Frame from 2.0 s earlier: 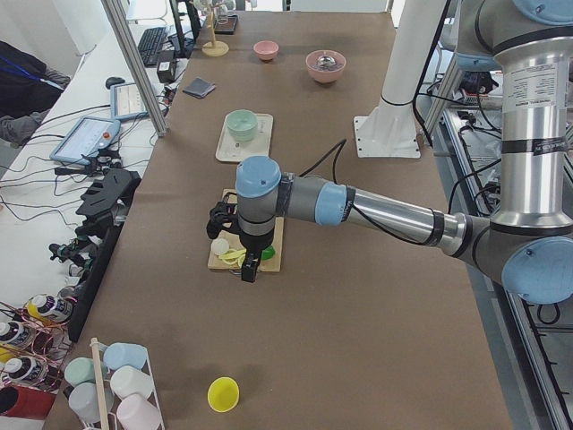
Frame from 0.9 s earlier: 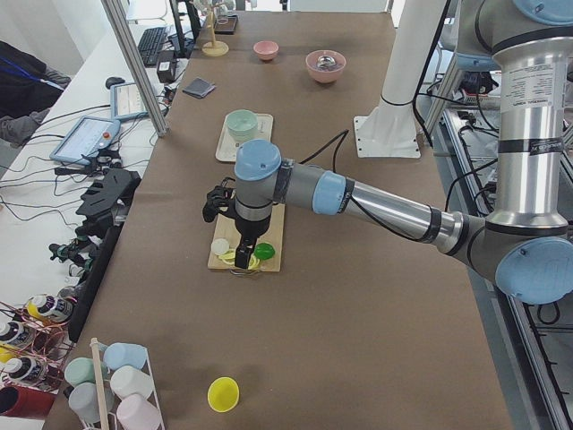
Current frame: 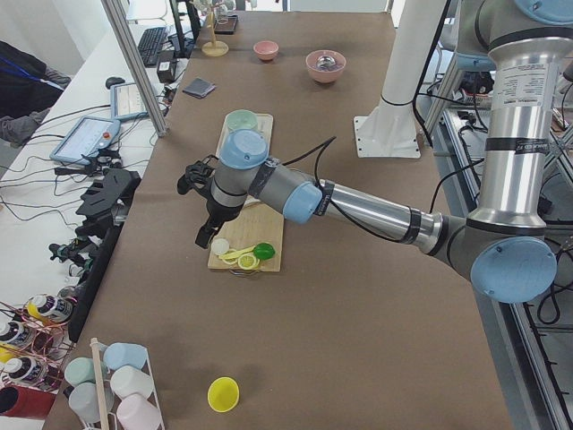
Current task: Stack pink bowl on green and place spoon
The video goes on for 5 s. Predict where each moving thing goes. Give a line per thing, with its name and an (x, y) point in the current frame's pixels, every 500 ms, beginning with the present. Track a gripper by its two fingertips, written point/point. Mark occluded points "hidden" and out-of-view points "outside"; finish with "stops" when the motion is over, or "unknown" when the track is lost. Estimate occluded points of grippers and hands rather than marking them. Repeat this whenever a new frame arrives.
small pink bowl: (266, 50) (266, 50) (266, 50) (266, 50) (267, 51) (266, 53) (254, 63) (242, 72) (237, 85) (238, 100) (238, 114)
robot's right gripper: (277, 5)/outside (270, 21)/(269, 15) (266, 38)/(265, 31) (266, 45)/(266, 41) (269, 45)/(268, 43) (266, 44)/(266, 44) (249, 43)/(249, 43) (239, 65)/(239, 64) (241, 80)/(241, 80) (243, 99)/(244, 99) (243, 107)/(243, 107)

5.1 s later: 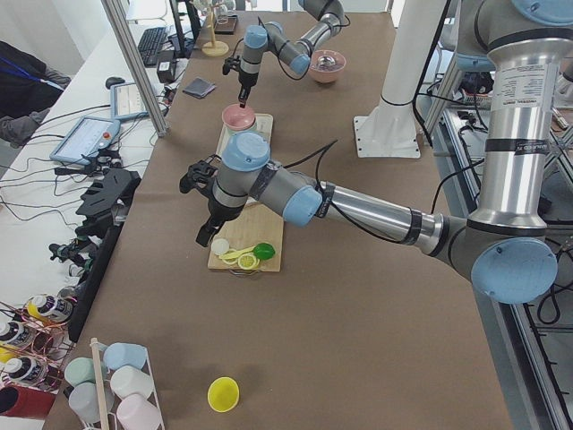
white spoon: (255, 199) (255, 199) (255, 199) (255, 199) (255, 199) (255, 199) (255, 199) (255, 199) (255, 199) (254, 192) (246, 158)
robot's left gripper: (205, 243)/(225, 219) (205, 243)/(225, 219) (205, 242)/(225, 219) (209, 237)/(225, 212) (223, 220)/(228, 195) (233, 208)/(231, 187) (241, 211)/(237, 192) (246, 212)/(242, 196) (246, 206)/(244, 197) (245, 197)/(244, 195) (239, 163)/(239, 162)
robot's right gripper: (242, 108)/(243, 108) (245, 111)/(245, 110) (245, 112)/(246, 110) (239, 105)/(243, 95) (238, 79)/(239, 68) (242, 50)/(240, 41) (258, 28)/(255, 19) (271, 17)/(270, 8) (276, 13)/(276, 5) stops

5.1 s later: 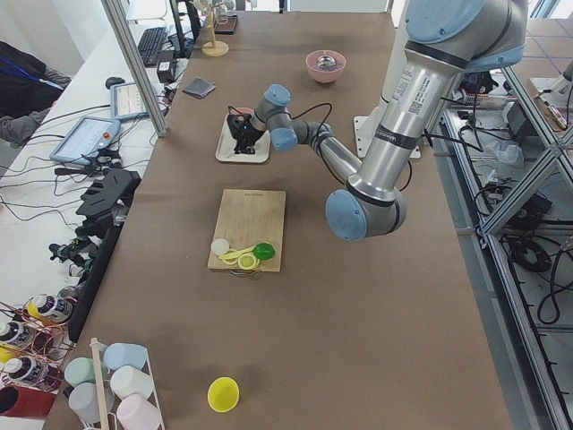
white spoon: (244, 150) (239, 135) (234, 120) (237, 123) (237, 124) (237, 124) hidden hidden hidden hidden (237, 124)
robot's left gripper: (237, 154)/(236, 152) (221, 127)/(220, 125) (227, 122)/(226, 121) (233, 122)/(233, 120) (238, 127)/(231, 114) (250, 133)/(245, 117) (253, 149)/(256, 135) (233, 187)/(245, 173) (227, 250)/(246, 230) (255, 303)/(271, 276) (265, 326)/(276, 294)

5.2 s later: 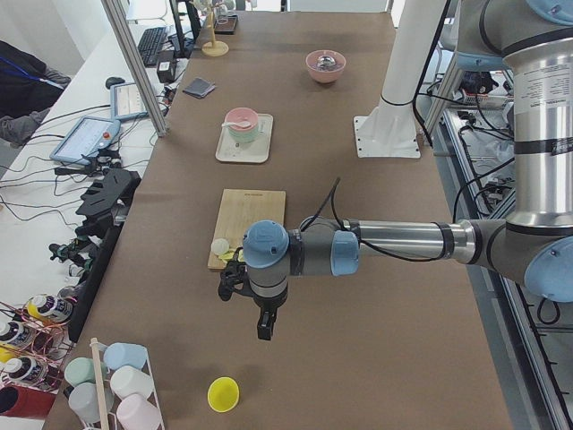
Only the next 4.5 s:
robot's left gripper: (269, 332)/(277, 298) (272, 325)/(277, 291) (271, 321)/(277, 288) (270, 316)/(277, 282) (271, 316)/(278, 283) (272, 316)/(278, 283) (271, 316)/(278, 282) (271, 316)/(278, 283) (272, 316)/(279, 283) (277, 317)/(283, 284)
robot's right gripper: (282, 13)/(282, 4) (284, 10)/(283, 1) (289, 6)/outside (294, 8)/outside stops

